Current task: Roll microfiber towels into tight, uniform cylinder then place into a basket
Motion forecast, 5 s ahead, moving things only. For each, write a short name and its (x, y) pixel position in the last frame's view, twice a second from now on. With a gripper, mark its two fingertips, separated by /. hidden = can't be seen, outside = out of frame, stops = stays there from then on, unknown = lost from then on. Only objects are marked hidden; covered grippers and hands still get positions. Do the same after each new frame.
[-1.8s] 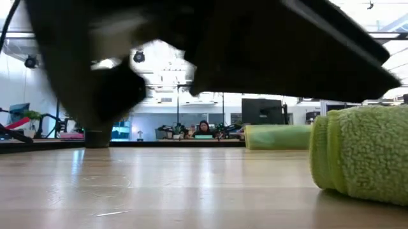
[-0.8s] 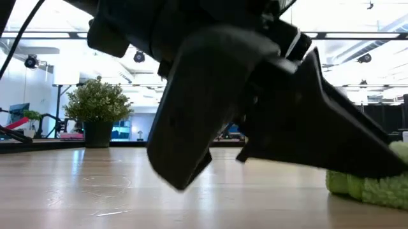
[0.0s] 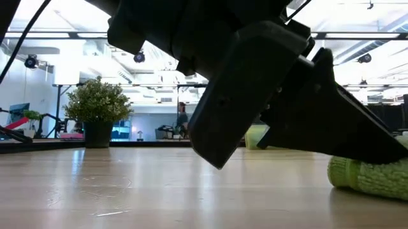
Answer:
green microfiber towel: (381, 173) (381, 173) (379, 173) (375, 172) (375, 169) (379, 163) (382, 158) (382, 155) (382, 153) stops
robot's left gripper: (390, 112)/outside (388, 114)/(407, 130) (387, 116)/(405, 131) (389, 113)/outside (369, 119)/(381, 135) (387, 91)/(406, 104) (386, 80)/(407, 91) outside outside outside outside

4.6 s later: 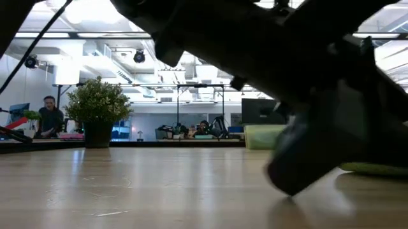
green microfiber towel: (386, 151) (386, 152) (386, 153) (385, 154) (380, 152) (370, 146) (351, 134) (351, 133) (351, 132) stops
robot's left gripper: outside outside outside outside (385, 123)/(385, 123) (367, 132)/(367, 133) (343, 99)/(344, 99) (345, 98)/(346, 98) (347, 97)/(348, 97) (354, 93)/(355, 92) (369, 81)/(370, 81)

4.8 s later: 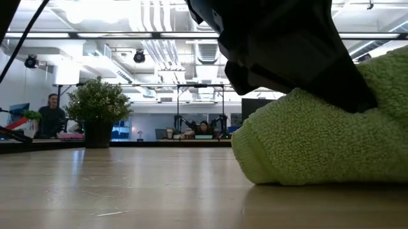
green microfiber towel: (347, 130) (351, 130) (354, 133) (355, 145) (357, 158) (355, 161) (352, 159) (351, 158) (353, 159) (349, 135) (343, 132)
robot's left gripper: (364, 85)/(365, 85) (376, 76)/(377, 75) outside outside (403, 160)/(404, 160) (395, 153)/(395, 152) (391, 148)/(392, 147) (391, 146)/(391, 145) (391, 149)/(392, 149) (367, 103)/(367, 102) (345, 77)/(345, 77)

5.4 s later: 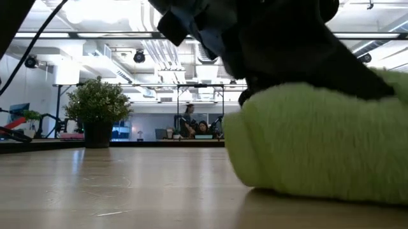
green microfiber towel: (338, 140) (336, 149) (335, 157) (339, 156) (347, 148) (361, 141) (372, 141) (373, 149) (382, 158) (391, 167) (396, 162)
robot's left gripper: (381, 67)/(381, 67) (392, 102)/(392, 101) (388, 110)/(389, 109) (404, 97)/(404, 97) (377, 98)/(396, 77) outside (396, 20)/outside (400, 78)/outside outside outside outside

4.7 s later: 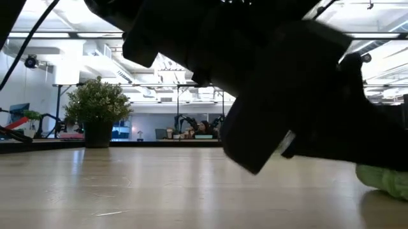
green microfiber towel: (394, 170) (397, 156) (397, 156) (395, 159) (394, 163) (392, 165) (389, 166) hidden hidden hidden (376, 128)
robot's left gripper: outside outside outside outside outside outside outside outside outside outside (240, 24)/(249, 32)

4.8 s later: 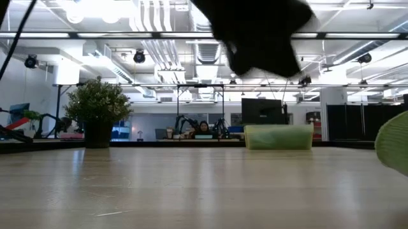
green microfiber towel: (398, 141) (344, 108) (290, 74) (276, 83) (273, 115) (273, 126) (272, 131) stops
robot's left gripper: (289, 54)/(301, 67) (201, 37)/(210, 40) (187, 79)/(196, 83) (190, 69)/(199, 77) (198, 76)/(207, 84) (187, 89)/(195, 97) (188, 90)/(197, 98) (186, 93)/(194, 101) stops
robot's right gripper: outside (388, 106)/(387, 106) (290, 72)/(290, 72) (271, 73)/(271, 73) (272, 110)/(271, 110) (270, 129)/(269, 129) (273, 128)/(272, 128) (275, 137)/(269, 135) (272, 133)/(262, 129) (265, 118)/(261, 114) (258, 118)/(257, 117)

